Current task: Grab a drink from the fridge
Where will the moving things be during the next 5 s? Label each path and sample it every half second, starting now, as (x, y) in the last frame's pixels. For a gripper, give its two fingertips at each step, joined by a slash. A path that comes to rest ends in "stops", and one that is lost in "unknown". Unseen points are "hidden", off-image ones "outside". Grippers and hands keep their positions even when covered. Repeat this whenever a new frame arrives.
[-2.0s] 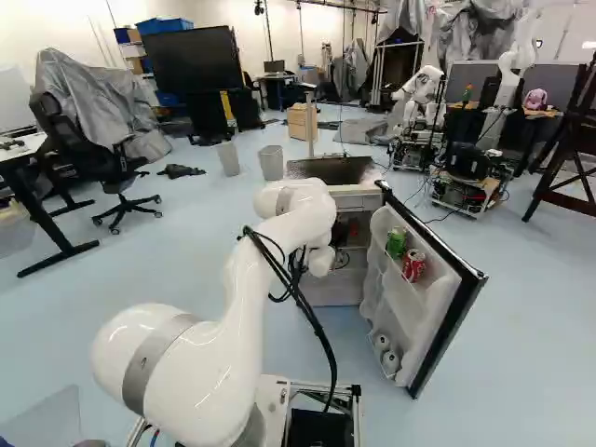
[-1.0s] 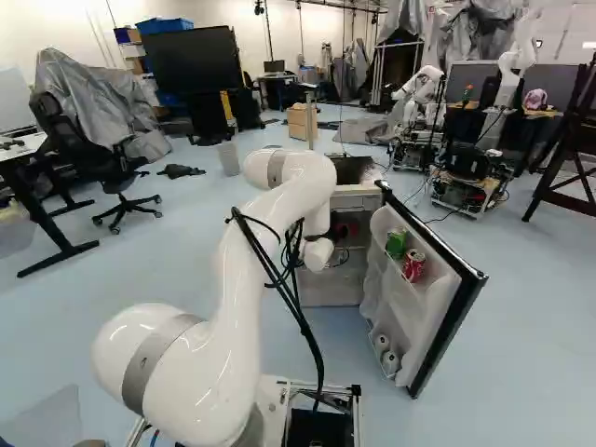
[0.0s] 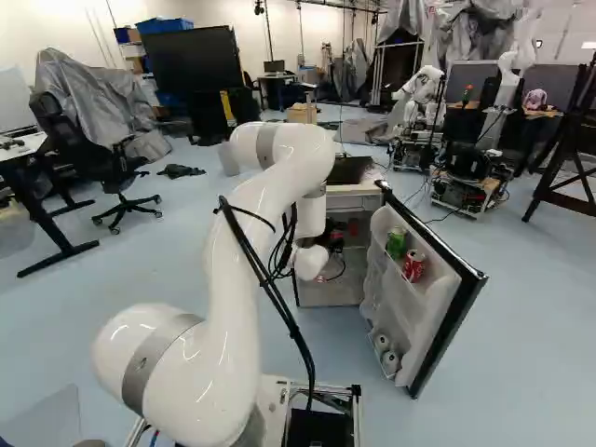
red soda can: (335, 242) (331, 247) (326, 249) (321, 249) (320, 242) (320, 235) (320, 227) (319, 220) (319, 211) (319, 204) (319, 197)
robot gripper: (328, 242)/(343, 243) (323, 247)/(339, 248) (318, 249)/(334, 250) (313, 249)/(331, 250) (312, 242)/(330, 243) (312, 235)/(330, 236) (311, 227)/(330, 228) (310, 220)/(330, 221) (310, 211)/(330, 212) (309, 204)/(330, 205) (309, 197)/(330, 198)

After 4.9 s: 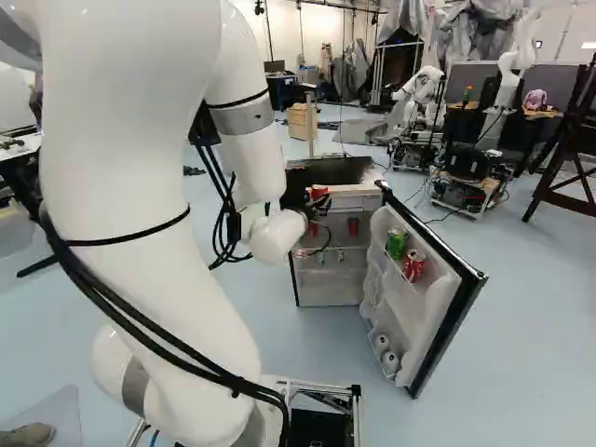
red soda can: (319, 198) (319, 191) (319, 183) (319, 177) (319, 172) (320, 170) (321, 169) (321, 167) (321, 171) stops
robot gripper: (309, 198)/(330, 199) (309, 191)/(330, 192) (309, 183)/(330, 184) (310, 177)/(330, 178) (310, 172)/(330, 173) (311, 170)/(330, 171) (311, 169)/(330, 169) (312, 167)/(331, 168) (312, 170)/(331, 171) stops

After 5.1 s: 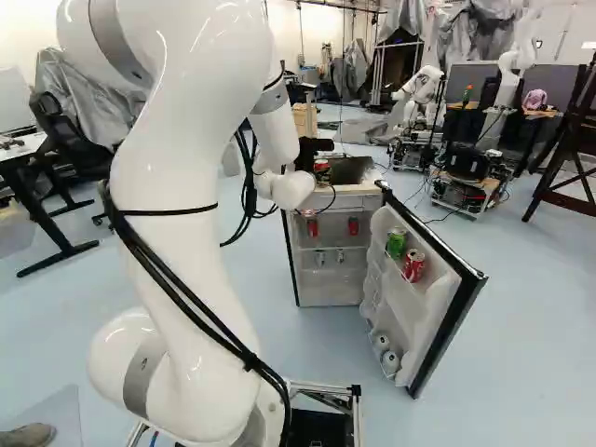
robot gripper: (311, 173)/(332, 174) (303, 174)/(340, 174) (298, 175)/(344, 175) (307, 177)/(353, 178) (318, 179)/(364, 181) (336, 179)/(380, 182) (355, 180)/(397, 188) (376, 184)/(414, 197) (394, 188)/(429, 203) (413, 192)/(444, 210) (422, 195)/(458, 216)

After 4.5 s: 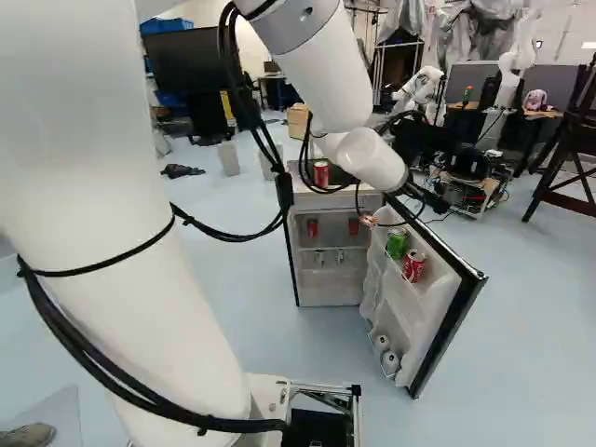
robot gripper: (413, 192)/(444, 210) (422, 195)/(458, 216) (432, 197)/(472, 223) (441, 200)/(485, 230) (445, 204)/(490, 237) (446, 209)/(489, 243) (438, 214)/(480, 250) (435, 218)/(474, 253) (437, 220)/(476, 256) stops

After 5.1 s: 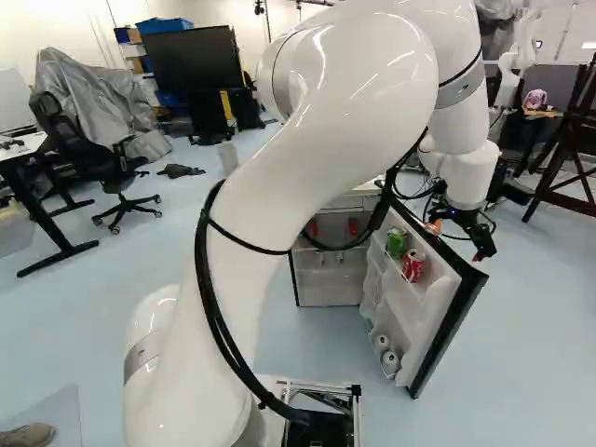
mini fridge door: (417, 290) (417, 290) (417, 290) (410, 291) (402, 292) (390, 292) (377, 291) (364, 288) (355, 284) (350, 280) (345, 276)
robot gripper: (438, 224)/(475, 259) (435, 226)/(473, 262) (433, 228)/(471, 264) (429, 232)/(466, 269) (425, 236)/(460, 274) (415, 239)/(451, 279) (403, 242)/(439, 283) (388, 245)/(424, 285) (371, 246)/(407, 286) (355, 247)/(391, 285) (340, 248)/(374, 284)

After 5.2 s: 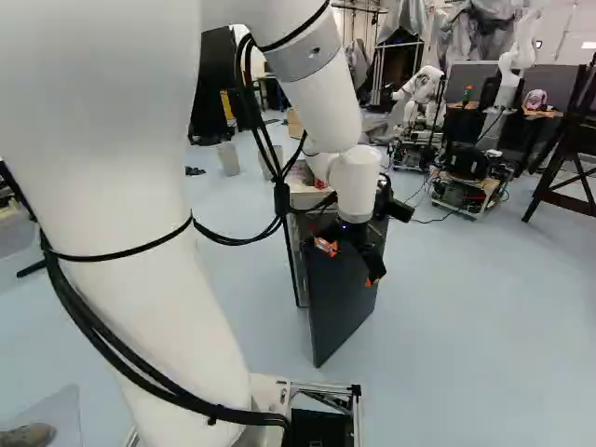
mini fridge door: (344, 275) (342, 271) (340, 268) (338, 264) (337, 261) (336, 258) (336, 256) (335, 254) (335, 252) stops
robot gripper: (333, 248)/(368, 284) (322, 246)/(357, 278) (310, 243)/(346, 271) (300, 239)/(338, 263) (296, 231)/(334, 252) (294, 224)/(331, 243) (291, 220)/(328, 237) (289, 215)/(325, 231) (288, 213)/(324, 226) (288, 209)/(323, 221) (287, 205)/(322, 217)

